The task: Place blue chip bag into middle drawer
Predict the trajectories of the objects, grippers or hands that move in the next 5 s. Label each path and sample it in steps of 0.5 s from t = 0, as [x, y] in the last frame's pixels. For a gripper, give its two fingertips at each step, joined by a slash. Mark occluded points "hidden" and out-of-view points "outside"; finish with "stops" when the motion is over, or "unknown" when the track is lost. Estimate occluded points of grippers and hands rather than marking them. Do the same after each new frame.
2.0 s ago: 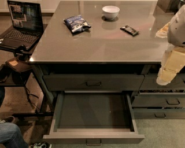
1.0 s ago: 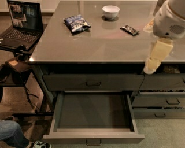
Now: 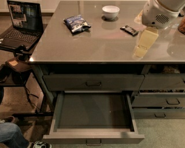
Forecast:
robot gripper: [137, 58]/[135, 21] [112, 49]/[105, 16] [81, 39]/[71, 11] [80, 35]/[74, 3] [90, 32]/[92, 9] [103, 33]/[111, 12] [104, 37]/[114, 16] [99, 35]/[108, 16] [97, 33]/[106, 14] [95, 33]/[104, 14] [91, 35]/[102, 15]

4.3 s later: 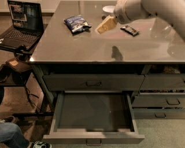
robot gripper: [97, 32]/[105, 14] [92, 34]/[103, 15] [88, 36]/[101, 16] [86, 37]/[102, 17] [87, 37]/[104, 17] [81, 32]/[97, 13] [78, 29]/[92, 10] [74, 30]/[89, 10] [72, 31]/[88, 11] [72, 30]/[88, 12] [71, 31]/[87, 13]

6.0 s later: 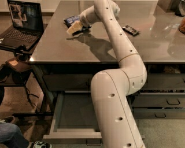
blue chip bag: [77, 24] [76, 24] [74, 24] [73, 24] [71, 23] [70, 23] [82, 25] [83, 26] [94, 21] [98, 20] [107, 17]
robot gripper: [67, 33]/[82, 14] [67, 34]/[82, 16] [64, 38]/[81, 19] [65, 37]/[79, 19] [65, 34]/[75, 20] [69, 30]/[73, 23] [83, 30]/[85, 25] [85, 30]/[87, 25] [94, 21]/[96, 17] [98, 20]/[99, 16] [107, 17]/[109, 12]

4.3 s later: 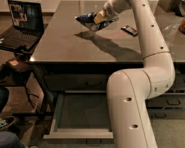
blue chip bag: [95, 21] [104, 18] [115, 12] [127, 6] [128, 8] hidden hidden [150, 1] [143, 1] [134, 12] [121, 28]
robot gripper: [95, 21]/[96, 17] [104, 18]/[106, 13] [115, 13]/[117, 8] [128, 6]/[129, 2] [129, 7]/[130, 2] outside outside outside outside [130, 19]/[136, 13] [121, 33]/[126, 27]

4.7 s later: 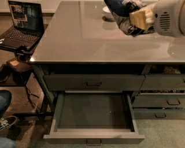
blue chip bag: [132, 15] [116, 35] [101, 55] [89, 74] [84, 88] [90, 94] [96, 100] [99, 102] [99, 107] [96, 114] [93, 122]
robot gripper: [130, 19]/[136, 13] [116, 40]/[122, 34] [102, 61]/[108, 55] [91, 79]/[96, 74] [86, 93]/[91, 89] [91, 99]/[96, 95] [97, 105]/[102, 101] [99, 106]/[104, 103] [99, 112]/[104, 108] [95, 120]/[99, 116] [90, 127]/[94, 124]

